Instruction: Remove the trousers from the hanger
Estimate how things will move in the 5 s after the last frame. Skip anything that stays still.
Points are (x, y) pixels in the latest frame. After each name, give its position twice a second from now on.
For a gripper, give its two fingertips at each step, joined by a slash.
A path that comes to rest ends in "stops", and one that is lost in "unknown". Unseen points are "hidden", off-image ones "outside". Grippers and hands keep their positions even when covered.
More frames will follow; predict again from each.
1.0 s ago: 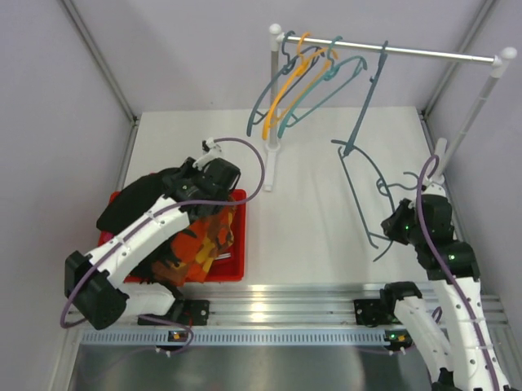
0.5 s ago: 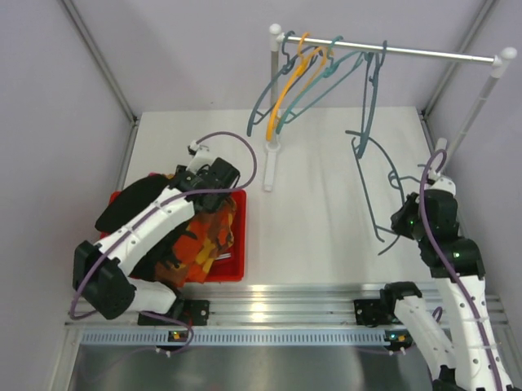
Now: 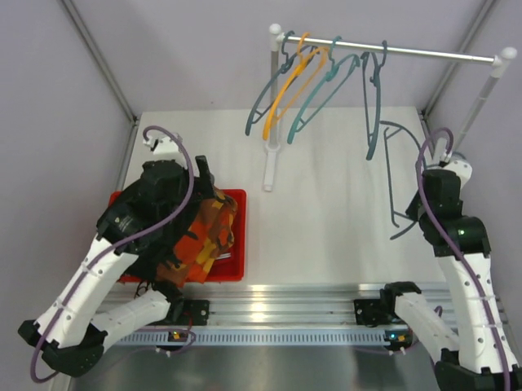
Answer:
blue-grey plastic hanger: (408, 176) (416, 172) (417, 167) (418, 164) (416, 167) (412, 174) (405, 178) (405, 179) (432, 175) (435, 140) (423, 109)
robot's left gripper: (179, 181)/(212, 177) (240, 179)/(259, 178) (318, 189)/(337, 187) (377, 191)/(397, 189) (396, 189)/(412, 187) (404, 183)/(414, 180) (409, 181)/(417, 178) (408, 185)/(418, 182) (391, 186)/(408, 184) (363, 189)/(380, 194) (319, 197)/(336, 208)
robot's right gripper: (418, 205)/(420, 205) (431, 200)/(432, 201) (432, 198)/(433, 199) (433, 195)/(435, 195) (433, 194)/(435, 194) (423, 194)/(425, 194) (406, 191)/(409, 192) (406, 188)/(408, 189) (430, 180)/(432, 180) (431, 142)/(433, 143) (418, 112)/(420, 112)

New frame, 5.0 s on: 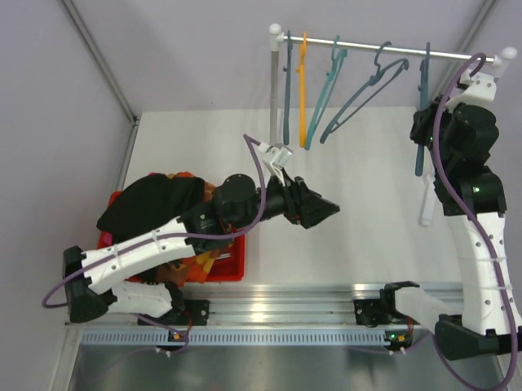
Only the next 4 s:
blue-grey plastic hanger: (423, 110) (417, 101) (414, 107) (399, 97) (405, 106) (403, 107) (401, 106) (409, 105) (405, 104)
robot's left gripper: (321, 197)/(338, 207) (283, 204)/(302, 213) (249, 208)/(270, 214) (204, 210)/(229, 210) (188, 206)/(217, 203) (197, 162)/(228, 154) (164, 181)/(194, 176) (141, 217)/(167, 213) (137, 229)/(160, 223)
robot's right gripper: (418, 113)/(421, 114) (413, 104)/(415, 104) (411, 111)/(413, 112) (407, 108)/(436, 116) (403, 151)/(440, 159) (392, 177)/(426, 182) (391, 197)/(424, 197) (374, 223)/(400, 224) (374, 225)/(400, 227)

